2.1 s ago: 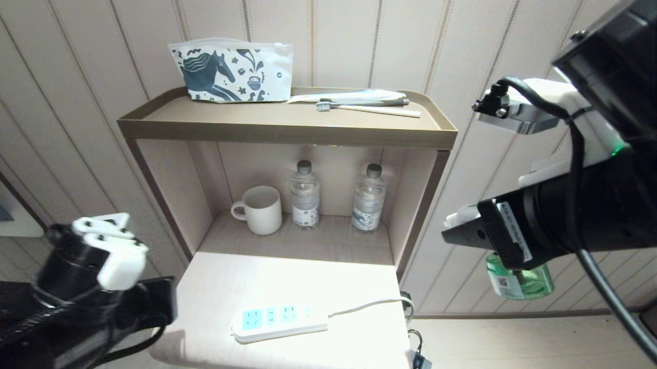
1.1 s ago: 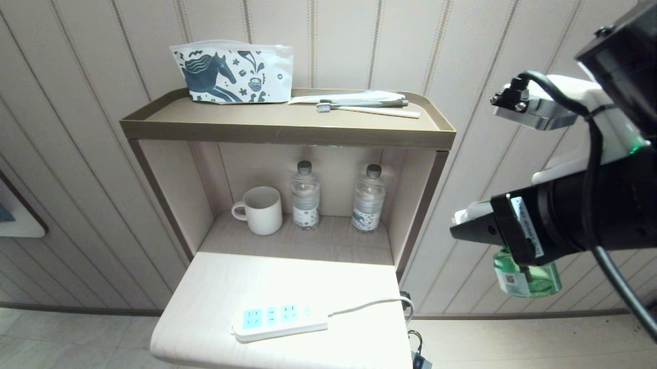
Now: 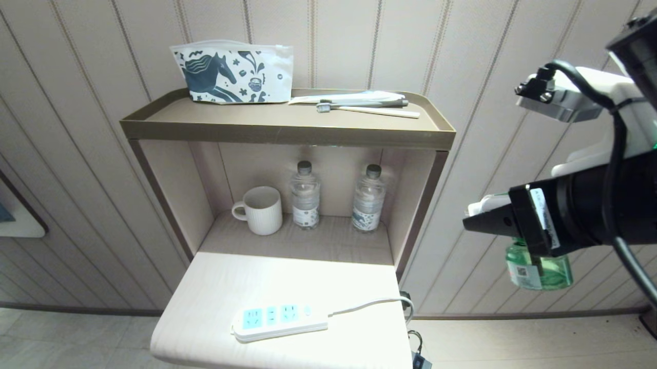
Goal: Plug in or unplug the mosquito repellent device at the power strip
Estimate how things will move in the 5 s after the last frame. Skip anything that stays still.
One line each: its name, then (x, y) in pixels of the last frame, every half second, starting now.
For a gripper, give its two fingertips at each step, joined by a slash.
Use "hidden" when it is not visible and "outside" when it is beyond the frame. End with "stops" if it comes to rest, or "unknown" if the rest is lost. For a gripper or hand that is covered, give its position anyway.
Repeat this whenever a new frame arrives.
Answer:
green mosquito repellent device: (524, 239) (527, 239) (540, 235) (544, 238) (544, 243) (544, 248) (542, 252) (544, 255) (535, 262) (507, 276) (444, 295)
robot's right gripper: (466, 226)/(505, 216) (469, 225)/(509, 215) (480, 221)/(520, 211) (491, 228)/(531, 219) (487, 231)/(527, 222) (487, 234)/(526, 224) (487, 237)/(527, 227) (488, 240)/(528, 230) (487, 245)/(526, 234) (456, 265)/(493, 253) (403, 286)/(434, 275)

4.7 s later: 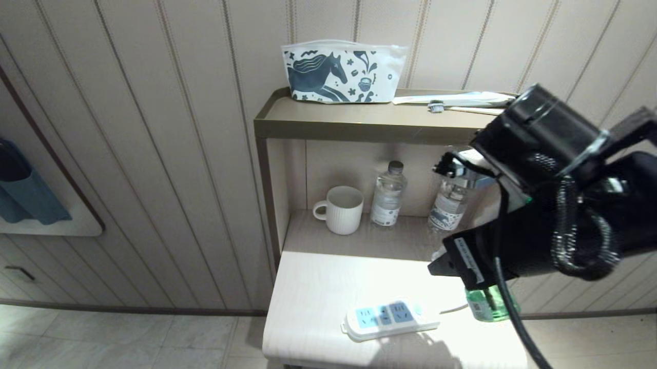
green mosquito repellent device: (477, 282) (430, 301) (409, 309) (391, 312) (381, 316) (383, 323) (384, 326) (382, 325) stops
robot's right gripper: (432, 271)/(466, 260) (395, 295)/(425, 284) (374, 305)/(403, 295) (356, 305)/(385, 295) (348, 315)/(378, 307) (352, 322)/(381, 314) (353, 325)/(383, 316) (351, 323)/(381, 314) stops

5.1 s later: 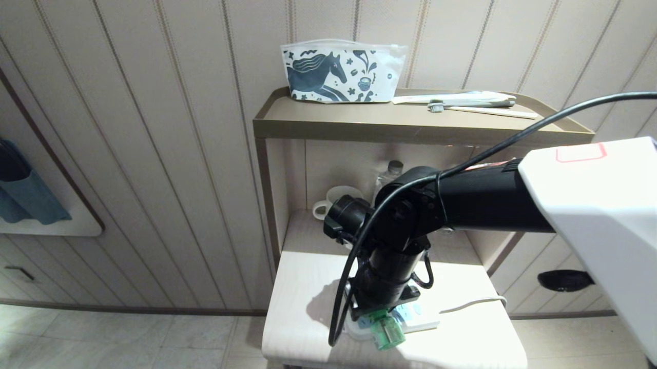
robot's right gripper: (351, 319)/(380, 311) (350, 319)/(379, 311) (351, 321)/(380, 313) (349, 321)/(378, 313) (352, 322)/(380, 314) (353, 324)/(381, 317) (356, 329)/(384, 321) (358, 333)/(387, 325) (354, 325)/(382, 317) stops

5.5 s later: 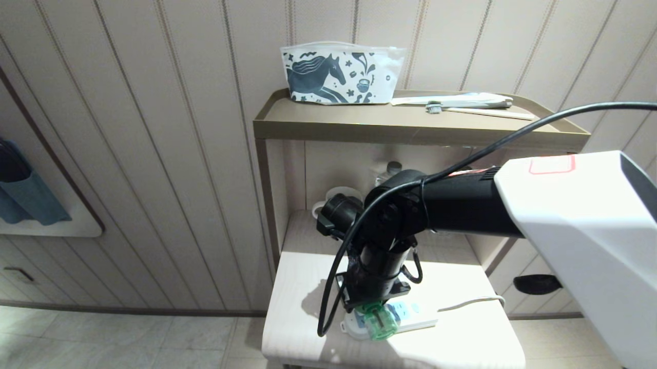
robot's right gripper: (353, 331)/(381, 323) (357, 335)/(385, 327) (358, 337)/(386, 329) (361, 339)/(390, 331) (361, 342)/(389, 334) (359, 337)/(387, 329) (355, 331)/(394, 319) (349, 325)/(397, 311) (342, 309)/(395, 294) (343, 297)/(402, 281) (369, 291)/(433, 274)

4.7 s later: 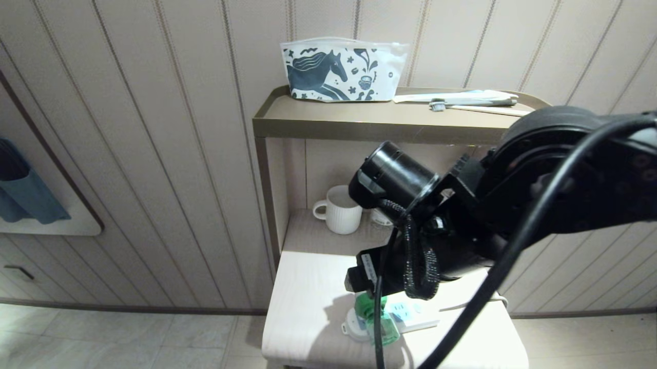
robot's right gripper: (349, 292)/(411, 276) (414, 282)/(459, 271) (545, 252)/(548, 252) outside outside outside outside outside stops

